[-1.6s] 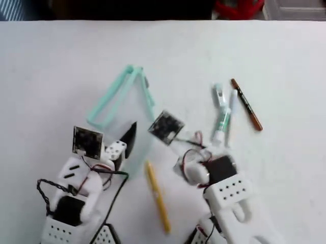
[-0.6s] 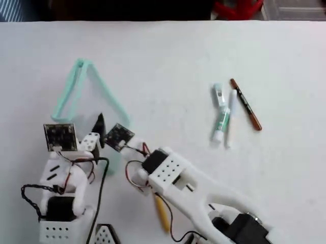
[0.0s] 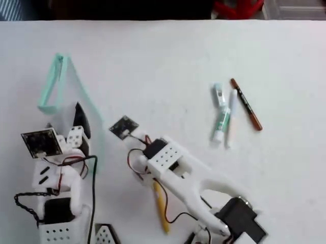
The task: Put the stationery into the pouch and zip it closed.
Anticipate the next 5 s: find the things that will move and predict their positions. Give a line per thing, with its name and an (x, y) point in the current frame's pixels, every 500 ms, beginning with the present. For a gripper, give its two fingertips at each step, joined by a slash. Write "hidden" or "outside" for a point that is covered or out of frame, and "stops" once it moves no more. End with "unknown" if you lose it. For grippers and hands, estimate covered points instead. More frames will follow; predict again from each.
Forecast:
mesh pouch with teal zipper: (73, 111) (86, 110) (99, 110) (112, 110) (131, 120) (150, 131) (154, 133) (154, 133) (153, 133) (150, 135) (146, 132)
yellow pen: (160, 198) (172, 169) (183, 141) (195, 112) (177, 94) (159, 76) (163, 81) (164, 95) (161, 117) (155, 128) (149, 124)
left gripper: (73, 102)/(78, 102) (87, 102)/(92, 103) (101, 103)/(106, 103) (115, 103)/(120, 104) (135, 117)/(140, 119) (156, 130)/(160, 133) (160, 133)/(164, 136) (160, 133)/(164, 136) (159, 132)/(163, 136) (156, 131)/(160, 134) (153, 129)/(157, 132)
right gripper: (151, 177)/(158, 172) (164, 151)/(171, 147) (176, 125)/(185, 122) (188, 99)/(198, 97) (171, 74)/(183, 72) (154, 50)/(169, 47) (161, 57)/(177, 55) (159, 72)/(173, 69) (157, 103)/(170, 98) (150, 113)/(162, 107) (143, 108)/(155, 102)

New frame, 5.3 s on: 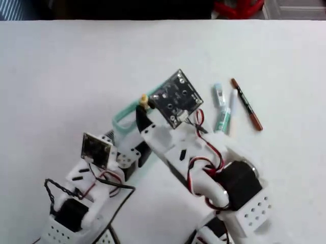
mesh pouch with teal zipper: (144, 130) (145, 127) (139, 124) (132, 124) (129, 125) (131, 129) (135, 137) (136, 138) (136, 138) (136, 138) (147, 144)
light blue eraser: (220, 96) hidden hidden (220, 96) hidden hidden (218, 97) (218, 44) (151, 83) (114, 106) (135, 119)
left gripper: (152, 128)/(156, 132) (154, 127)/(158, 130) (141, 123)/(145, 125) (145, 128)/(150, 130) (147, 131)/(151, 133) (149, 140)/(153, 143) (153, 153)/(157, 156) (154, 156)/(158, 159) stops
right gripper: (139, 105)/(149, 101) (172, 91)/(209, 72) (221, 83)/(252, 81) (222, 86)/(247, 86) (215, 90)/(237, 88) (211, 92)/(229, 90) (213, 92)/(225, 91) (210, 46)/(226, 43) (142, 86)/(159, 77) (106, 109)/(119, 98) (128, 122)/(139, 111)

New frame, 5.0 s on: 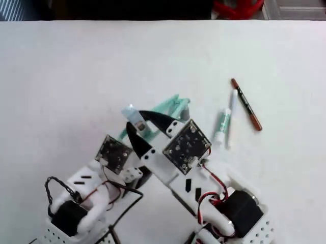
mesh pouch with teal zipper: (147, 144) (141, 138) (136, 134) (135, 137) (139, 141) (141, 143) (141, 144) (139, 145) (136, 145) stops
brown and black marker: (247, 104) (247, 104) (247, 104) (247, 104) (247, 104) (247, 104) (247, 104) (247, 104) (247, 104) (249, 99) (234, 90)
left gripper: (154, 156)/(158, 160) (147, 147)/(152, 151) (141, 139)/(146, 145) (126, 129)/(147, 137) (134, 130)/(145, 136) (142, 133)/(148, 139) (147, 136)/(152, 141) (152, 140)/(156, 144) stops
right gripper: (128, 122)/(139, 111) (129, 115)/(147, 98) (128, 110)/(150, 91) (127, 115)/(141, 102) (129, 123)/(141, 110) (164, 115)/(179, 105) (206, 103)/(225, 97) (236, 99)/(255, 97) (241, 101)/(253, 101) (242, 93)/(250, 91) (228, 85)/(236, 82)

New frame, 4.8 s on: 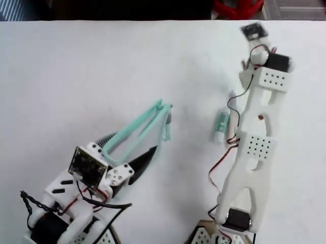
brown and black marker: (252, 90) (207, 88) (161, 86) (116, 83) (115, 94) (109, 85) (110, 89) (122, 121) (131, 143) stops
right gripper: (246, 84)/(254, 83) (200, 85)/(209, 82) (154, 86)/(164, 80) (108, 87)/(119, 79) (107, 94)/(117, 85) (100, 83)/(110, 75) (101, 87)/(110, 79) (116, 113)/(130, 96) (158, 116)/(183, 96) (238, 96)/(266, 97) (220, 117)/(244, 114)

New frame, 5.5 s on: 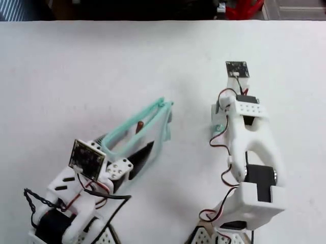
mesh pouch with teal zipper: (135, 144) (133, 142) (134, 142) (135, 141) (136, 139) (136, 139) (137, 139) (130, 137) (124, 137) (133, 140) (147, 143)
brown and black marker: (132, 142) (130, 140) (130, 139) (132, 137) (133, 135) hidden hidden hidden hidden hidden (154, 127)
green and white glue stick: (222, 125) (222, 125) (216, 118) (198, 99) (159, 85) (118, 91) (135, 108) hidden hidden hidden hidden
left gripper: (150, 137)/(154, 141) (147, 134)/(151, 138) (147, 135)/(151, 139) (148, 135)/(152, 139) (149, 134)/(153, 138) (149, 134)/(153, 138) (149, 135)/(153, 139) (140, 129)/(145, 133) (135, 126)/(140, 130) (144, 135)/(149, 138) (158, 148)/(162, 152)
right gripper: (216, 121)/(238, 118) (214, 123)/(230, 120) (210, 115)/(223, 113) (189, 95)/(205, 90) (146, 83)/(166, 71) (104, 90)/(123, 76) (121, 107)/(140, 91) (142, 102)/(168, 83) (199, 89)/(230, 79) (233, 93)/(260, 91) (237, 104)/(257, 105)

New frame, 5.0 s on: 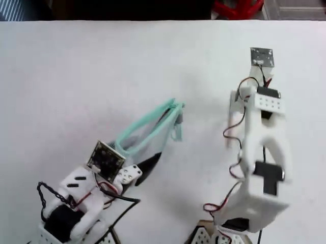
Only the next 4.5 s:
pastel blue and pink pen: (232, 119) hidden (232, 119) (229, 97) (207, 109) (173, 95) (143, 77) (151, 112) (155, 132) hidden
right gripper: (237, 104)/(257, 105) (223, 103)/(242, 102) (229, 103)/(237, 103) (224, 79)/(232, 78) (198, 92)/(212, 87) (164, 73)/(180, 67) (134, 51)/(149, 47) (144, 98)/(158, 88) (151, 108)/(163, 96) (156, 99)/(161, 96)

